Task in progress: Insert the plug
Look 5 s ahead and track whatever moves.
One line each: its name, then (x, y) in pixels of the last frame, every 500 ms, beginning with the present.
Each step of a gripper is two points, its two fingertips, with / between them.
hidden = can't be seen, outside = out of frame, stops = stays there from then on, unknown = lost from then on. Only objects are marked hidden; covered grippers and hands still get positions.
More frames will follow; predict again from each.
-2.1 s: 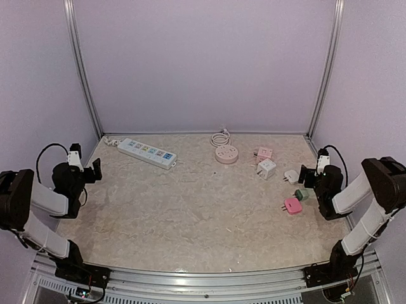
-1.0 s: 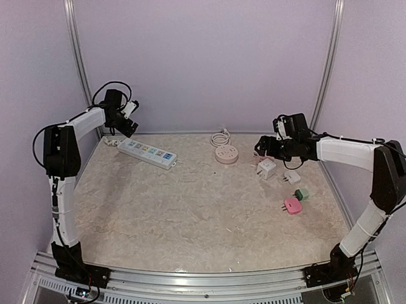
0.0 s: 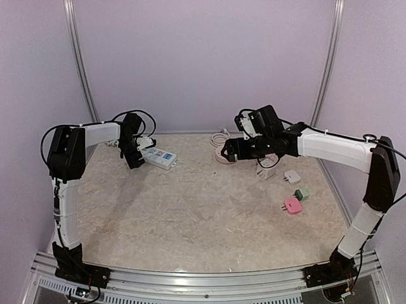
white power strip with colored sockets: (147, 153) (147, 153) (147, 153) (146, 154) (139, 162) (122, 174) (122, 174) (122, 174) (126, 186) (131, 199) (134, 208)
robot's left gripper: (131, 149)/(139, 167) (143, 142)/(148, 161) (146, 122)/(155, 139) (145, 114)/(151, 132) (142, 134)/(143, 152) (133, 140)/(140, 157) (102, 140)/(120, 140) (107, 158)/(126, 153) (118, 165)/(135, 162) (127, 180)/(143, 184) (152, 198)/(154, 215)
robot's right gripper: (222, 153)/(243, 151) (213, 153)/(235, 149) (192, 154)/(208, 156) (188, 161)/(205, 163) (188, 161)/(206, 161) (189, 155)/(207, 155) (189, 158)/(207, 157) (190, 159)/(209, 158) (192, 159)/(212, 158) (193, 163)/(213, 161) (202, 170)/(223, 168)

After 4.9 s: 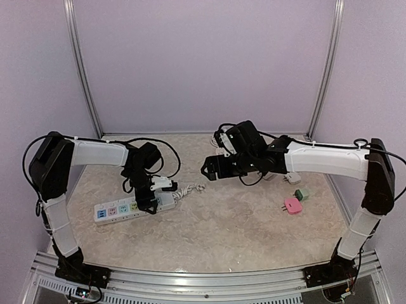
white power strip with colored sockets: (134, 208) (134, 212) (134, 212) (141, 213) (172, 226) (178, 226) stops
white cube plug adapter: (266, 168) (266, 168) (266, 168) hidden (266, 168) hidden (266, 168) (266, 168) (266, 168) (266, 168) (258, 164)
robot's left gripper: (151, 197)/(154, 213) (151, 192)/(147, 212) (85, 172)/(97, 187) (78, 178)/(93, 189) (78, 178)/(94, 188) (78, 179)/(93, 189) (79, 177)/(95, 187) (80, 177)/(95, 187) stops
robot's right gripper: (202, 171)/(222, 168) (197, 180)/(216, 172) (179, 212)/(187, 196) (187, 217)/(187, 214) (229, 234)/(228, 230) (236, 226)/(234, 209) (253, 153)/(274, 150) (259, 168)/(277, 165) (262, 167)/(277, 161) (264, 170)/(275, 165) (264, 169)/(273, 165)

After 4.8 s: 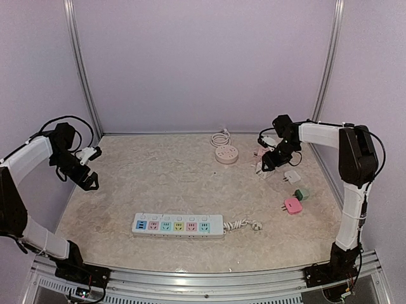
white cube plug adapter: (265, 168) (251, 160) (225, 153) (179, 150) (171, 146) (167, 140) (169, 120) (174, 113) (179, 119) (178, 129) (176, 133)
robot's left gripper: (82, 176)/(98, 188) (84, 174)/(99, 186) (122, 137)/(129, 165) (150, 134)/(152, 172) (165, 132)/(171, 163) (166, 134)/(171, 155) (164, 104)/(167, 125) (172, 111)/(168, 128) (164, 101)/(162, 141) (165, 104)/(158, 151) (172, 121)/(167, 146)
robot's right gripper: (264, 170)/(274, 165) (263, 169)/(273, 166) (220, 150)/(231, 150) (178, 150)/(191, 150) (173, 145)/(185, 146) (171, 144)/(183, 144) (192, 131)/(200, 109) (174, 131)/(175, 113) (173, 130)/(178, 121) (173, 136)/(186, 136) (167, 139)/(179, 139)

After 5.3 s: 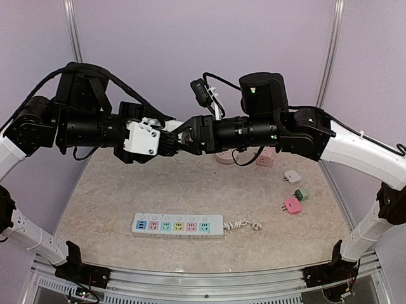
white power strip with colored sockets: (178, 225) (178, 225) (178, 225) (178, 225) (178, 225) (178, 225) (178, 226) (177, 228) (182, 226) (187, 219) (187, 219)
white cube plug adapter: (176, 134) (174, 113) (172, 110) (174, 118) hidden hidden hidden hidden hidden hidden (213, 215)
robot's left gripper: (171, 121)/(167, 147) (168, 99)/(173, 125) (164, 98)/(171, 123) (122, 89)/(135, 122) (77, 168)/(94, 188) (85, 181)/(104, 197) (85, 181)/(106, 193) (86, 181)/(106, 194) (86, 180)/(106, 192) (84, 180)/(104, 192) (81, 181)/(102, 192)
robot's right gripper: (166, 140)/(178, 140) (164, 117)/(179, 120) (164, 102)/(176, 107) (176, 124)/(191, 127) (187, 193)/(205, 191) (190, 212)/(208, 212) (196, 218)/(213, 217) (194, 220)/(211, 219) (203, 220)/(220, 219) (203, 217)/(231, 211) (234, 157)/(260, 158)

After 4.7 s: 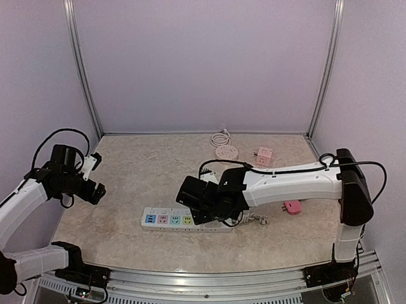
pink cube plug adapter: (264, 156) (264, 156) (264, 156) (264, 156) (264, 156) (227, 139) (171, 147) (141, 158) (130, 163) (125, 170) (122, 176)
robot's left gripper: (84, 180)/(104, 192) (80, 182)/(100, 193) (75, 188)/(96, 196) (76, 189)/(96, 198) (76, 189)/(97, 198) (82, 154)/(100, 169) (92, 132)/(99, 169) (103, 139)/(102, 183) (104, 149)/(103, 192) (108, 159)/(108, 196) (111, 159)/(110, 196)
robot's right gripper: (200, 210)/(229, 201) (257, 142)/(282, 146) (258, 148)/(276, 150) (259, 153)/(272, 154) (259, 153)/(271, 154) (233, 130)/(247, 129) (159, 149)/(173, 133) (144, 171)/(150, 145) (138, 177)/(142, 149) (133, 189)/(134, 161) (129, 191)/(130, 162)

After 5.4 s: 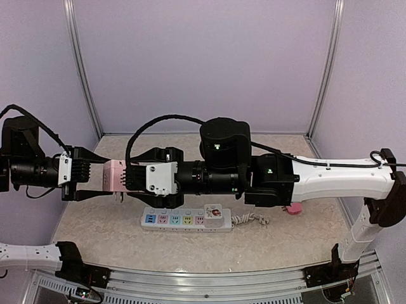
pink cube plug adapter: (121, 176) (124, 170) (117, 150) (128, 162) (134, 165) (132, 160) (130, 154) (128, 145) (126, 134) (130, 134) (133, 136)
robot's left gripper: (114, 165)/(113, 191) (114, 158)/(118, 181) (104, 139)/(113, 160) (105, 142)/(114, 166) (109, 145)/(111, 191) (122, 144)/(124, 176) (122, 145)/(124, 171) (117, 135)/(127, 157) (114, 128)/(127, 149) (118, 130)/(130, 151) (117, 130)/(133, 162)
robot's right gripper: (128, 192)/(128, 163) (123, 170)/(141, 130) (108, 154)/(135, 131) (115, 163)/(128, 151) (144, 183)/(139, 160) (141, 177)/(137, 154) (137, 174)/(133, 151) (133, 153)/(152, 131) (114, 125)/(148, 111) (117, 141)/(143, 128) (126, 146)/(143, 137)

